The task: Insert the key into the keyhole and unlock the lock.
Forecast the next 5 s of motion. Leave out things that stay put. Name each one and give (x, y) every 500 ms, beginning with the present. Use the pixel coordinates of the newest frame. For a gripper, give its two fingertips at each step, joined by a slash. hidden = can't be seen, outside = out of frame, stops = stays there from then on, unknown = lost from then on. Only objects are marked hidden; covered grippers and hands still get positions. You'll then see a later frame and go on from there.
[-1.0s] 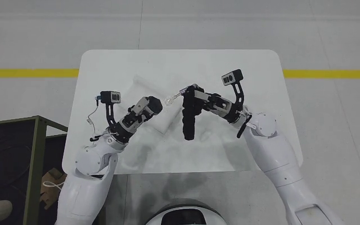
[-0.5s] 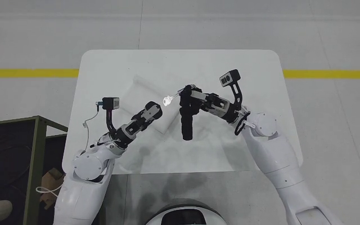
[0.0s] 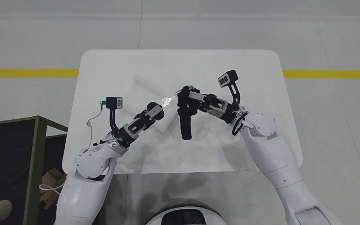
black sleeved chain lock: (186, 111) (185, 112) (184, 113) (184, 115) (185, 118) (187, 119) (188, 119) (189, 119) (190, 118) (190, 118) (204, 109)
silver key: (168, 100) (167, 101) (166, 102) (166, 104) (168, 106) (169, 108) (169, 110) (169, 112) (170, 113) (170, 113) (189, 101)
robot's left gripper: (161, 105)/(161, 105) (160, 105)/(159, 105) (162, 104)/(162, 104) (163, 105)/(163, 105) (165, 108)/(166, 109) (170, 113)/(170, 113) (171, 114)/(171, 115) (170, 114)/(170, 114) (166, 113)/(166, 114) (166, 113)/(166, 113) (159, 106)/(171, 122)
robot's right gripper: (188, 95)/(187, 95) (187, 94)/(187, 95) (184, 97)/(184, 98) (183, 101)/(183, 101) (183, 101)/(183, 102) (184, 100)/(184, 100) (184, 101)/(184, 101) (184, 101)/(184, 101) (186, 102)/(186, 102) (185, 102)/(185, 102) (203, 92)/(203, 92)

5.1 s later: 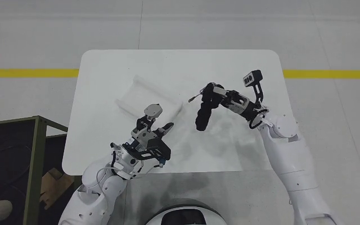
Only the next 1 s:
black sleeved chain lock: (207, 106) (215, 115) (209, 118)
silver key: (193, 98) (216, 102) (213, 108)
robot's right gripper: (212, 89)/(211, 90) (223, 99)/(223, 99) (227, 98)/(228, 97)

